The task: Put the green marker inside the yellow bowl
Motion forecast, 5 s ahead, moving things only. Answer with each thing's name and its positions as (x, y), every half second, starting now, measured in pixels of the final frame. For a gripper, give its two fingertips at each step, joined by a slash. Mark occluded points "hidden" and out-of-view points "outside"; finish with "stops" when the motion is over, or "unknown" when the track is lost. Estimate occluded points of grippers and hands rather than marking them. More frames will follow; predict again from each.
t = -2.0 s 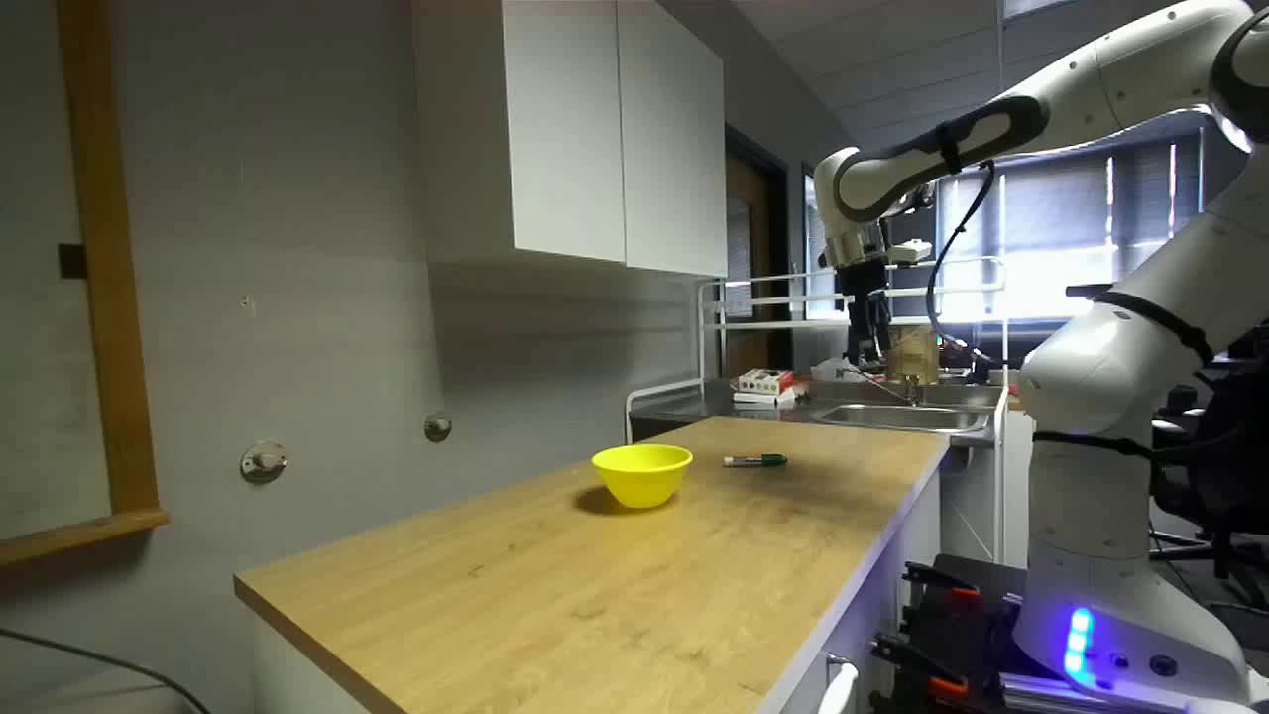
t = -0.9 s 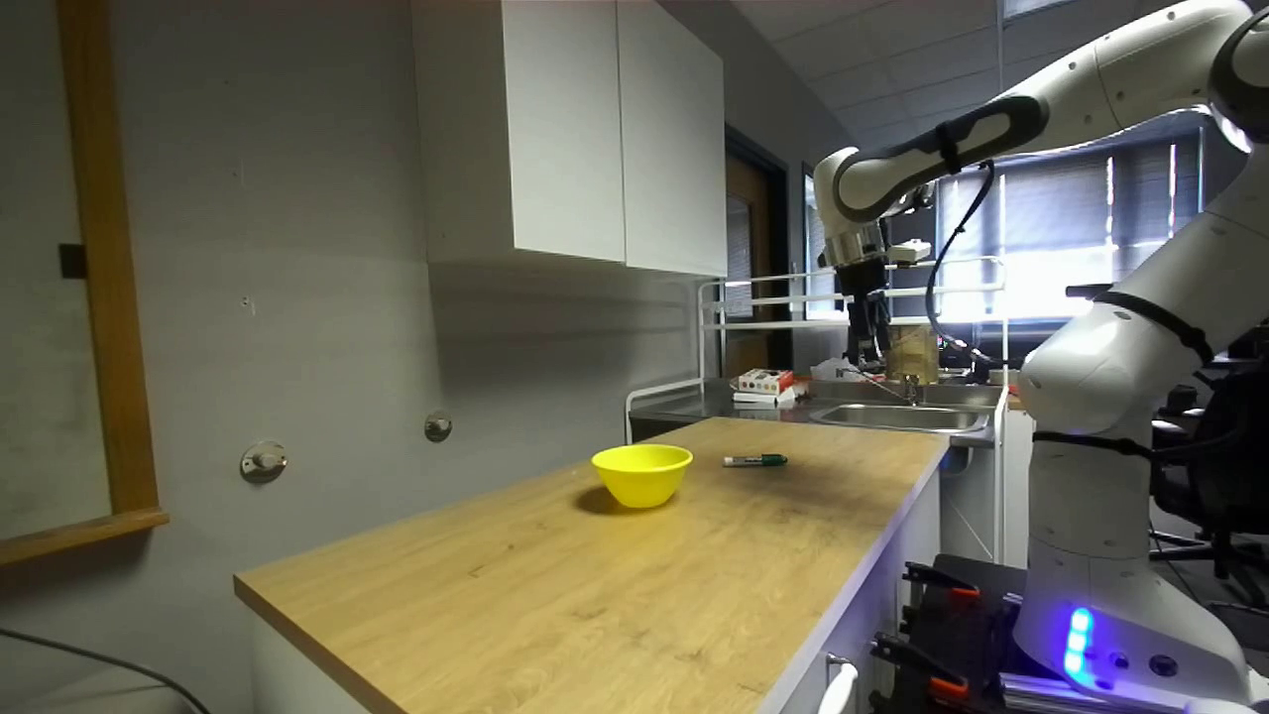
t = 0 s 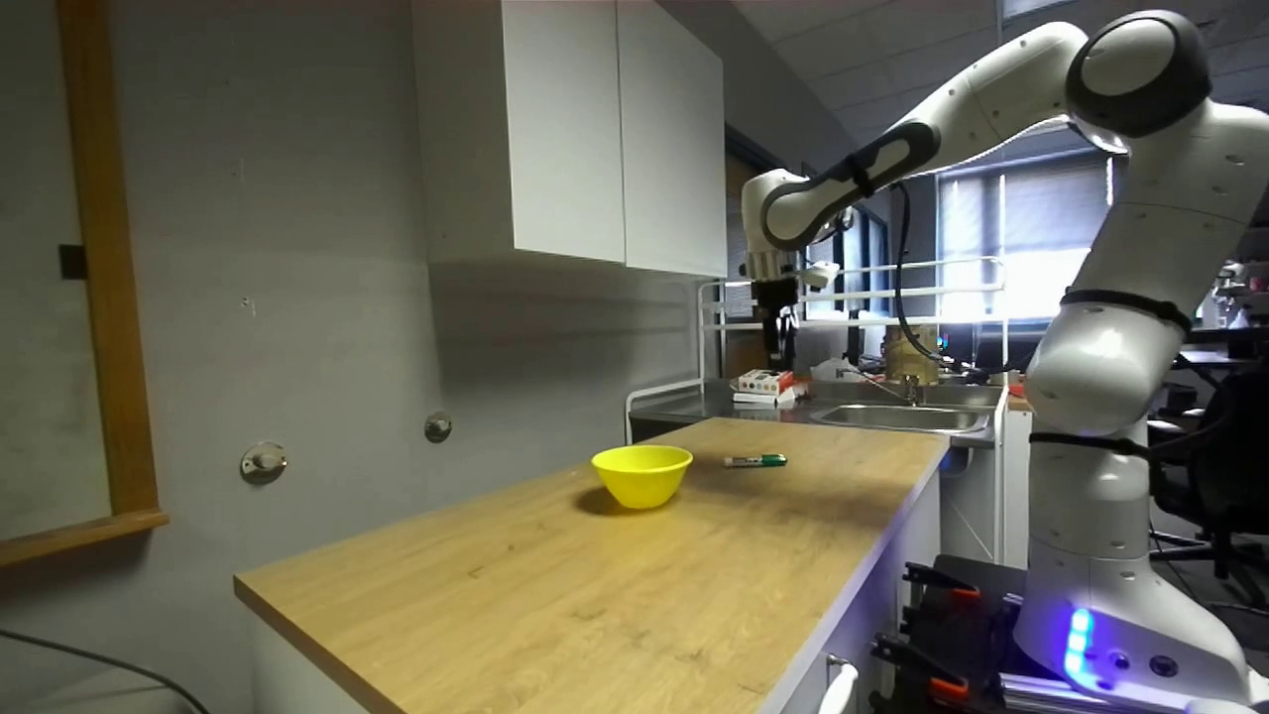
green marker: (755, 460) (755, 460) (755, 460) (755, 460) (755, 460) (755, 460) (755, 459) (751, 442) (741, 408) (726, 382) (705, 370)
gripper: (790, 355)/(779, 369) (727, 376)/(726, 390) (731, 412)/(734, 420) (733, 434)/(738, 439) (737, 451)/(742, 455) (740, 457)/(745, 462) (741, 459)/(743, 461) (741, 455)/(742, 457) (729, 412)/(727, 414) (715, 373)/(710, 375) (694, 358)/(687, 360)

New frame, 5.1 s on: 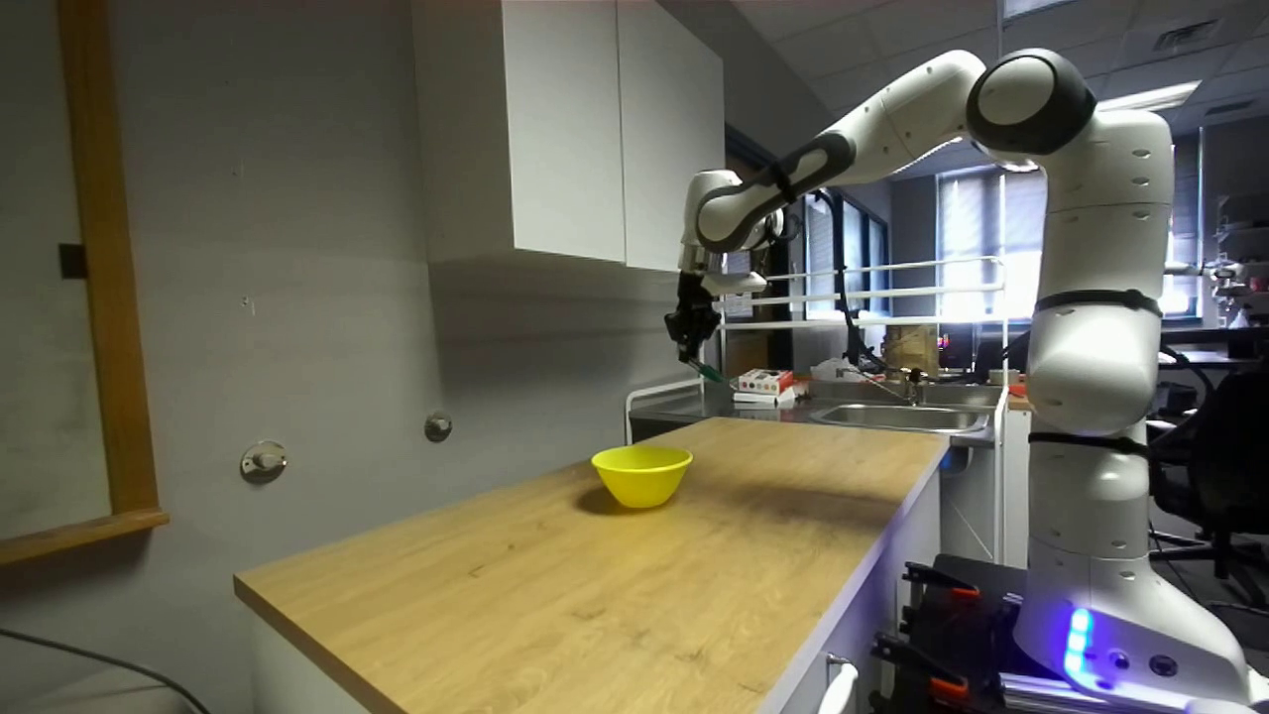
green marker: (702, 369) (692, 375) (672, 401) (660, 427) (650, 432) (643, 440) (642, 445) (641, 443) (639, 439) (637, 463) (637, 470)
gripper: (692, 358)/(685, 359) (685, 361)/(677, 362) (663, 384)/(654, 386) (647, 411)/(639, 415) (637, 415)/(630, 420) (630, 422)/(622, 426) (632, 430)/(624, 434) (629, 424)/(621, 428) (628, 420)/(620, 424) (630, 417)/(613, 427) (636, 409)/(601, 430)

